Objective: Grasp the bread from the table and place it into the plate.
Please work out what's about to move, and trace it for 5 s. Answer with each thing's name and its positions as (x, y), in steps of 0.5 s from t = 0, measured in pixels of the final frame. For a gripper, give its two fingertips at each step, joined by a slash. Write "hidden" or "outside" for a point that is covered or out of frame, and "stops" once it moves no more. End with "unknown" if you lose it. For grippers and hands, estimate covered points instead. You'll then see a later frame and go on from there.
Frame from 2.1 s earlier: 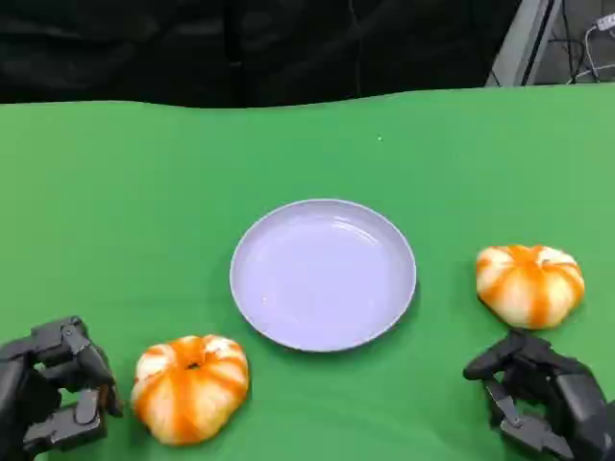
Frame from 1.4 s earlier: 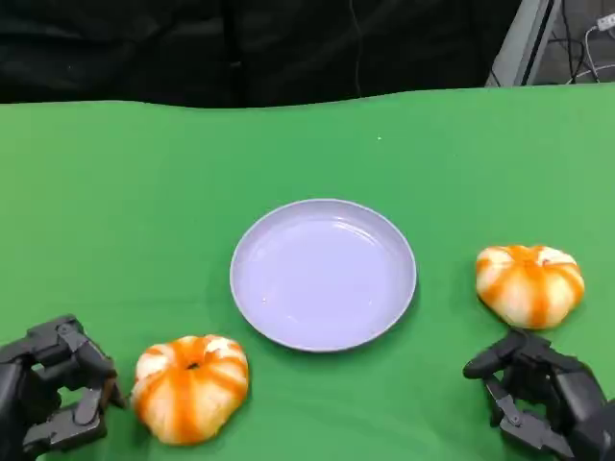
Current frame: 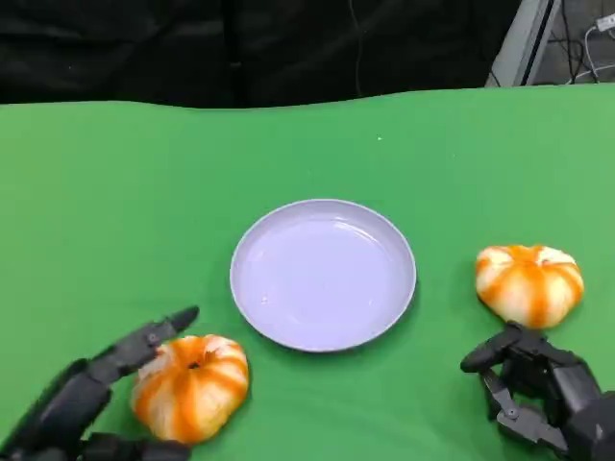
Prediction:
orange-striped bread bun: (190, 388) (190, 388) (188, 378) (187, 372) (186, 372) (186, 372) (183, 369) (170, 362) (164, 346) (178, 323) (205, 302)
left gripper: (188, 451)/(198, 310) (230, 457)/(240, 337) (235, 436)/(235, 329) (217, 423)/(234, 328) (210, 416)/(236, 334) (204, 412)/(235, 339) (196, 407)/(229, 354) (192, 403)/(213, 356) (193, 389)/(206, 342) (207, 365)/(223, 322) (232, 343)/(251, 305)

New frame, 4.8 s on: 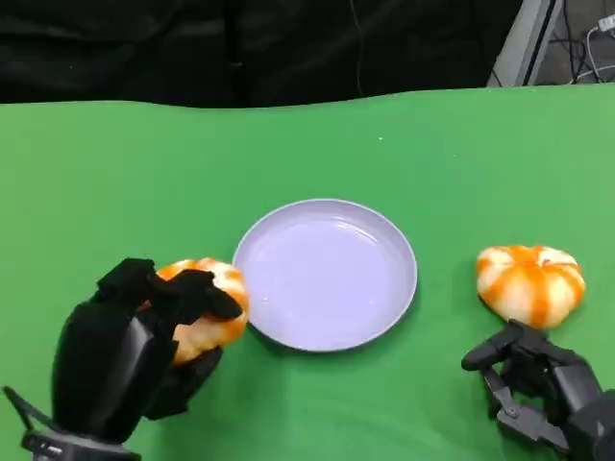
orange-striped bread bun: (193, 309) (223, 291) (271, 265) (291, 266) (311, 266) (318, 276) (323, 283) stops
left gripper: (220, 351)/(239, 312) (249, 331)/(268, 294) (294, 305)/(313, 272) (307, 304)/(334, 266) (319, 302)/(355, 260) (331, 297)/(365, 243) (353, 281)/(357, 195) (294, 247)/(314, 165) (186, 277)/(216, 179) (109, 337)/(135, 233) (101, 351)/(111, 262)
right gripper: (482, 369)/(462, 365) (481, 368)/(461, 364) (480, 367)/(459, 362) (477, 367)/(455, 362) stops

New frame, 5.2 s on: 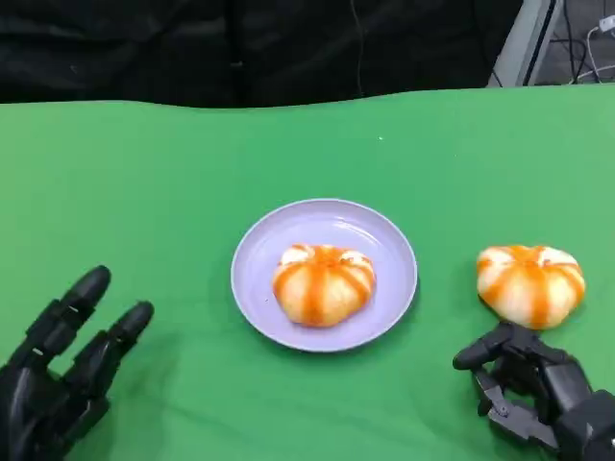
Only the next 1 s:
left gripper: (104, 352)/(106, 270) (97, 335)/(119, 284) (97, 352)/(133, 348)

